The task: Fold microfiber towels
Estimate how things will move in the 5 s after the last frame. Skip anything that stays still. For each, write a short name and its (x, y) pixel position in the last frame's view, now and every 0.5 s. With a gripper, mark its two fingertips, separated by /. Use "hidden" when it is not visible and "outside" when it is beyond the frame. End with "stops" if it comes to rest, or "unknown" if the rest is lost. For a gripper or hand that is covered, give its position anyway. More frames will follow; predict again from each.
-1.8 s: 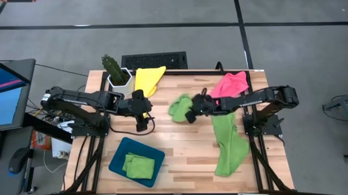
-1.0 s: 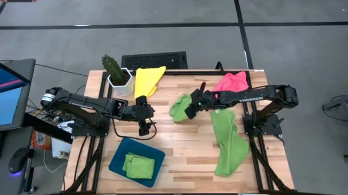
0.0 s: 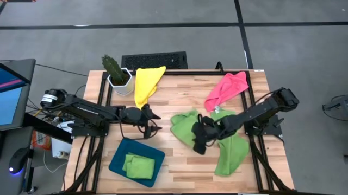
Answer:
green microfiber towel: (186, 127) (187, 128) (188, 129) (188, 129) (188, 129) (191, 131) (195, 133) (196, 134) (196, 133) (194, 128) (189, 101)
robot's left gripper: (161, 119)/(162, 128) (162, 120)/(162, 130) (163, 118)/(163, 128) (164, 118)/(164, 127) (167, 116)/(166, 126) (185, 128)/(180, 137) (194, 129)/(187, 136) (196, 120)/(190, 127) (193, 123)/(190, 125) (183, 116)/(183, 116) (163, 74)/(163, 74)
robot's right gripper: (192, 139)/(194, 133) (196, 128)/(196, 119) (194, 121)/(195, 114) (191, 121)/(192, 117) (190, 126)/(190, 126) (198, 145)/(198, 144) (206, 155)/(206, 154) (207, 158)/(207, 157) (207, 157)/(207, 156) (206, 139)/(206, 139) (217, 85)/(217, 85)

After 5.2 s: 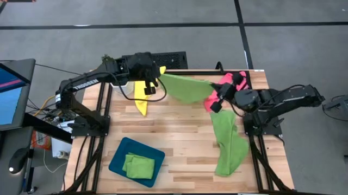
green microfiber towel: (186, 88) (187, 70) (185, 60) (180, 84) (183, 106) (184, 104) stops
robot's left gripper: (161, 75)/(161, 75) (162, 52)/(162, 52) (159, 44)/(159, 44) (154, 106)/(154, 106) (158, 119)/(158, 119) (160, 101)/(160, 101) (160, 95)/(160, 95) (160, 95)/(160, 95) (162, 94)/(162, 94) (163, 92)/(163, 92) (162, 91)/(162, 92)
robot's right gripper: (209, 85)/(210, 84) (217, 59)/(217, 58) (213, 48)/(213, 48) (203, 103)/(203, 103) (205, 119)/(206, 119) (206, 99)/(207, 99) (204, 96)/(204, 96) (204, 97)/(204, 96) (205, 98)/(205, 97) (206, 96)/(206, 95) (206, 94)/(207, 93)

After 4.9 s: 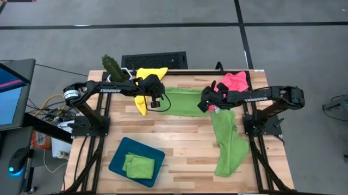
green microfiber towel: (184, 101) (184, 101) (184, 101) (184, 101) (184, 101) (184, 101) (184, 101) (184, 101) (183, 102) (182, 106) (181, 108)
robot's left gripper: (162, 92)/(163, 92) (161, 91)/(161, 92) (161, 89)/(161, 93) (162, 95)/(162, 101) (165, 107)/(162, 113) (161, 109)/(159, 115) (162, 109)/(159, 115) (163, 110)/(161, 114) (162, 112)/(162, 112) (159, 114)/(159, 114) (159, 115)/(159, 115)
robot's right gripper: (206, 95)/(207, 94) (204, 93)/(206, 92) (205, 92)/(208, 89) (200, 96)/(204, 90) (199, 117)/(201, 110) (203, 119)/(205, 112) (204, 119)/(205, 112) (206, 119)/(207, 113) (206, 116)/(207, 115) (206, 121)/(206, 120) (203, 122)/(203, 122)

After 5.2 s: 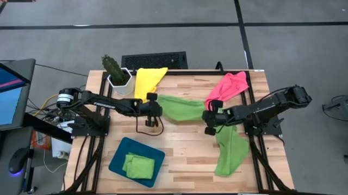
robot's left gripper: (160, 109)/(160, 109) (160, 99)/(160, 99) (161, 98)/(161, 98) (162, 93)/(162, 99) (167, 94)/(167, 99) (168, 101)/(168, 101) (167, 100)/(167, 100) (168, 98)/(168, 98) (170, 100)/(170, 100) (169, 101)/(169, 101) (170, 98)/(170, 98)
robot's right gripper: (204, 116)/(204, 116) (206, 104)/(206, 104) (206, 102)/(207, 101) (206, 101)/(208, 97) (195, 101)/(197, 97) (199, 98)/(201, 96) (200, 100)/(201, 98) (196, 95)/(197, 93) (192, 101)/(193, 99) (190, 100)/(191, 98) (181, 99)/(182, 97)

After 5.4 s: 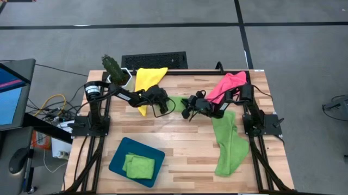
green microfiber towel: (178, 104) (178, 104) (178, 104) (178, 104) (178, 105) (178, 105) (178, 105) (177, 105) (176, 110) stops
robot's left gripper: (169, 99)/(169, 99) (170, 103)/(170, 103) (162, 108)/(162, 108) (169, 104)/(169, 104) (161, 105)/(161, 105) (172, 101)/(172, 101) (182, 106)/(182, 106) (179, 105)/(179, 105) (181, 99)/(181, 99) (182, 115)/(182, 115) (177, 116)/(177, 116)
robot's right gripper: (181, 101)/(182, 99) (179, 105)/(180, 103) (183, 109)/(185, 107) (190, 104)/(191, 103) (192, 108)/(192, 108) (190, 105)/(191, 104) (190, 99)/(190, 99) (191, 100)/(191, 100) (196, 100)/(197, 99) (195, 112)/(196, 109) (196, 112)/(199, 108)

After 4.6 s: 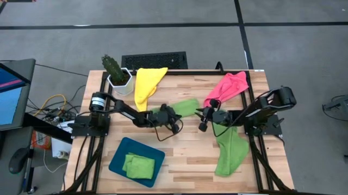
green microfiber towel: (175, 111) (175, 111) (173, 110) (172, 110) (172, 110) (167, 111) (165, 111) (161, 115) (163, 116) stops
robot's left gripper: (181, 116)/(181, 116) (177, 116)/(177, 116) (176, 117)/(176, 117) (174, 106)/(174, 106) (173, 109)/(173, 109) (174, 110)/(174, 110) (163, 110)/(163, 110) (153, 114)/(153, 114) (159, 115)/(159, 115) (164, 116)/(164, 116) (164, 117)/(164, 117)
robot's right gripper: (195, 113)/(196, 109) (195, 111)/(199, 108) (193, 110)/(194, 109) (194, 109)/(195, 108) (193, 108)/(193, 107) (178, 109)/(178, 108) (175, 110)/(175, 110) (169, 113)/(170, 112) (169, 116)/(169, 114) (169, 118)/(170, 116) (164, 119)/(164, 117)

